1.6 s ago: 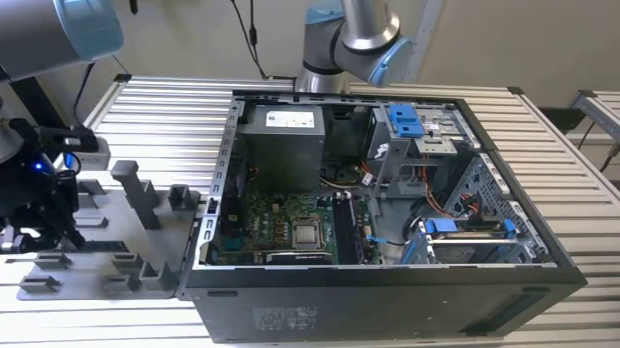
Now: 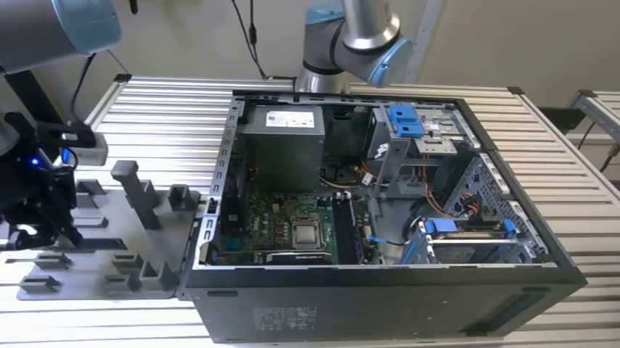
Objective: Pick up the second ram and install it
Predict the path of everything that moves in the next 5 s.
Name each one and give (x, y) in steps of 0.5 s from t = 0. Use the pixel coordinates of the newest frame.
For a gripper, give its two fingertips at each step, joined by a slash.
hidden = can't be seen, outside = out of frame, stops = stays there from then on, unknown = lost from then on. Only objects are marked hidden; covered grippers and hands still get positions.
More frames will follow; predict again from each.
RAM stick: (76, 245) (74, 243) (73, 242) (72, 241) (71, 240) (70, 238) (69, 237) (67, 235) stops
gripper: (73, 243)/(72, 245) (72, 242)/(71, 244) (71, 240)/(70, 243) (70, 239)/(69, 242) (69, 238)/(68, 240) (68, 237)/(67, 239) (67, 236)/(66, 238) (66, 235)/(65, 237) (65, 233)/(64, 236) stops

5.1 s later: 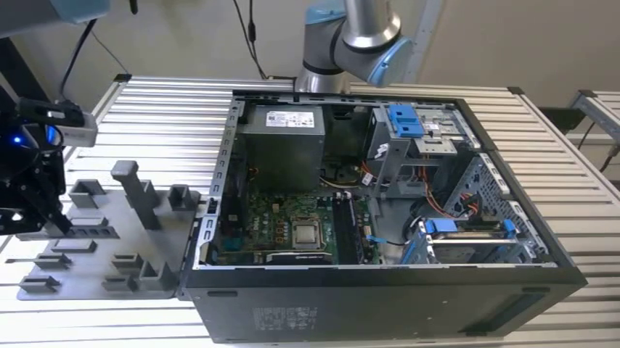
RAM stick: (64, 232) (63, 231) (62, 230) (60, 228) (58, 225) (55, 222) (52, 219) (49, 216) (47, 213) (45, 210) (43, 208)
gripper: (62, 231)/(61, 233) (61, 229)/(60, 232) (60, 228)/(59, 231) (59, 227)/(58, 229) (57, 224)/(55, 227) (53, 220)/(52, 223) (50, 216)/(48, 219) (47, 213)/(45, 216) (45, 211)/(43, 213) (43, 208)/(41, 211) (40, 206)/(39, 209)

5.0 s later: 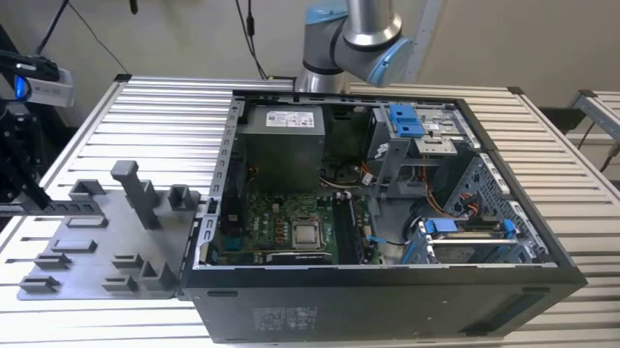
RAM stick: (43, 208) (41, 206) (39, 204) (37, 202) (35, 200) (33, 197) (31, 194) (28, 191) (25, 189) (22, 186) (19, 183)
gripper: (40, 206)/(39, 209) (38, 204)/(37, 206) (36, 202)/(35, 204) (34, 199)/(32, 202) (32, 197)/(30, 199) (30, 194)/(28, 197) (27, 191)/(25, 194) (25, 189)/(23, 191) (22, 186)/(21, 188) (20, 183)/(18, 185) (17, 180)/(15, 182)

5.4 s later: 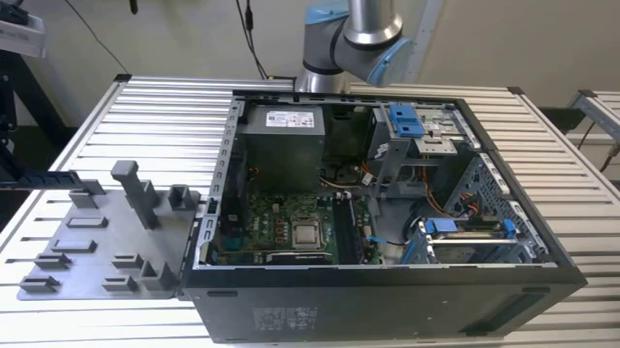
RAM stick: (17, 180) (14, 176) (11, 173) (8, 169) (4, 164) (1, 158) (0, 153) stops
gripper: (15, 178)/(13, 180) (12, 174)/(10, 177) (8, 170)/(6, 173) (4, 165)/(2, 168) outside outside outside stops

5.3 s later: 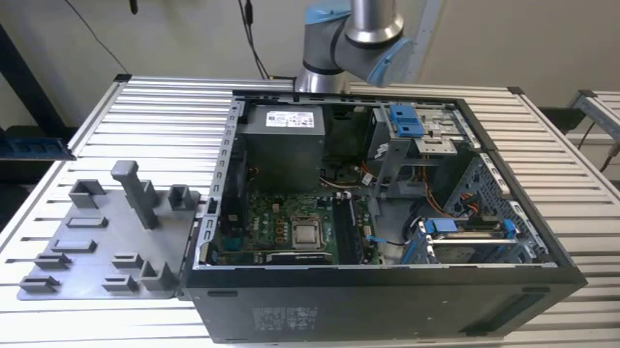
RAM stick: (0, 149) (9, 149) (19, 149) (30, 149) (42, 149) (54, 149) (67, 149) (79, 149) (91, 149) (102, 149) (114, 149)
gripper: outside (6, 145)/(3, 147) (16, 145)/(14, 147) (27, 145)/(25, 147) (39, 145)/(37, 147) (52, 145)/(50, 147) (64, 145)/(62, 147) (76, 145)/(75, 147) (89, 145)/(87, 147) (101, 145)/(100, 147) (113, 145)/(112, 147)

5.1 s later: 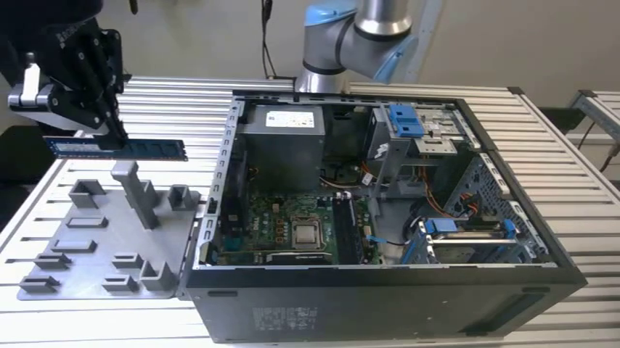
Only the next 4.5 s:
RAM stick: (116, 149) (130, 149) (145, 149) (159, 149) (175, 149) (189, 149) (203, 149) (218, 150) (232, 150) (247, 150)
gripper: (116, 145)/(114, 147) (129, 145)/(128, 147) (144, 145)/(143, 147) (159, 145)/(158, 147) (175, 144)/(174, 147) (189, 144)/(189, 147) (203, 144)/(203, 147) (218, 144)/(217, 147) (232, 144)/(231, 147) (246, 144)/(246, 147)

